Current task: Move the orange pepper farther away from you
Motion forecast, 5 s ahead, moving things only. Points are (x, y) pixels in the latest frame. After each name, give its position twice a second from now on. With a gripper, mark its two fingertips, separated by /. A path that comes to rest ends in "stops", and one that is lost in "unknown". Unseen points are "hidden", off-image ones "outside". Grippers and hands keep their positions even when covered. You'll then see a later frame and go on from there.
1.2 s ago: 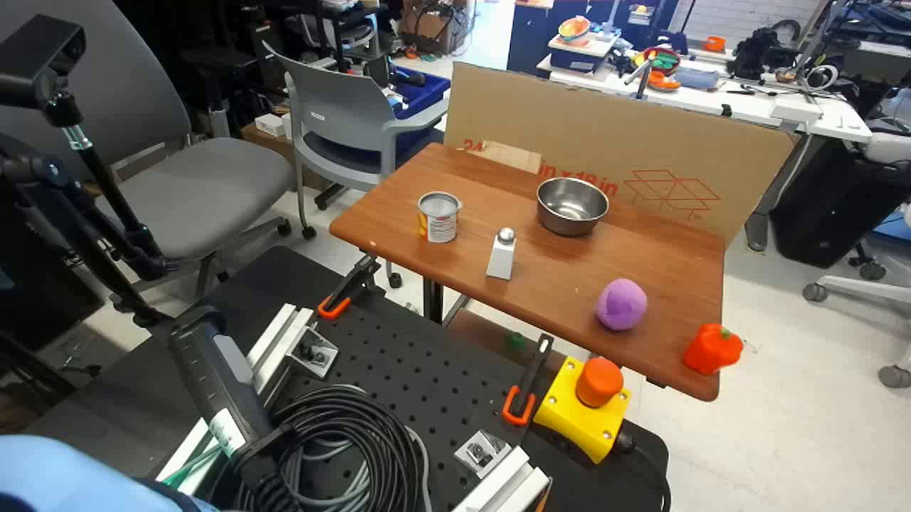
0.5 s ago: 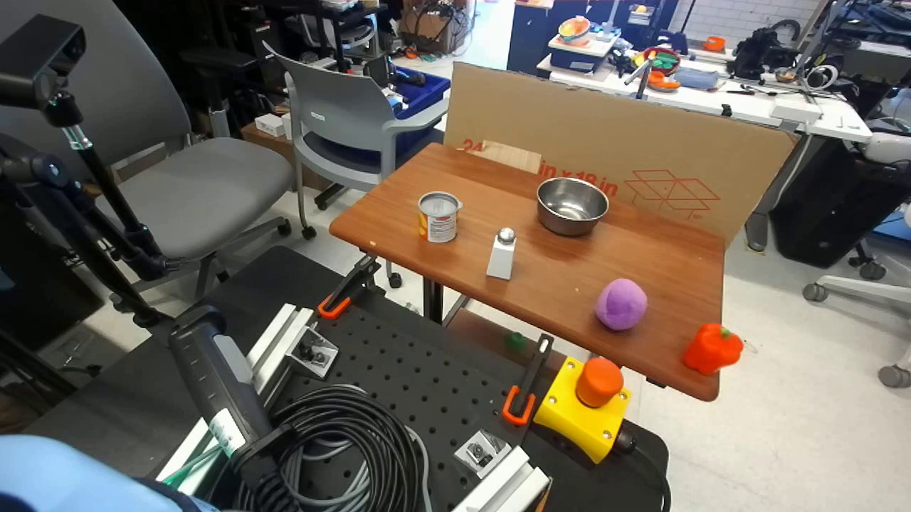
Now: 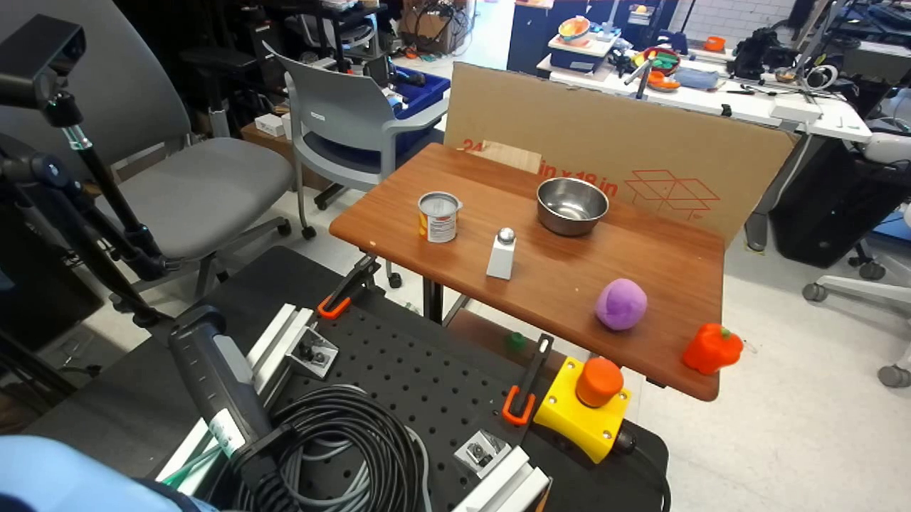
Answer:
orange toy bell pepper: (712, 348) (712, 348) (712, 348) (712, 348) (712, 348) (715, 345) (720, 306) (706, 249) (697, 241) stops
gripper: outside/(815, 30) outside/(783, 202) (830, 361)/(717, 309) (774, 386)/(682, 340) (763, 391)/(679, 349) (727, 370)/(676, 347) (739, 323)/(700, 309) (712, 266)/(681, 255) (705, 256)/(676, 246) (719, 265)/(663, 241) (750, 256)/(683, 227)

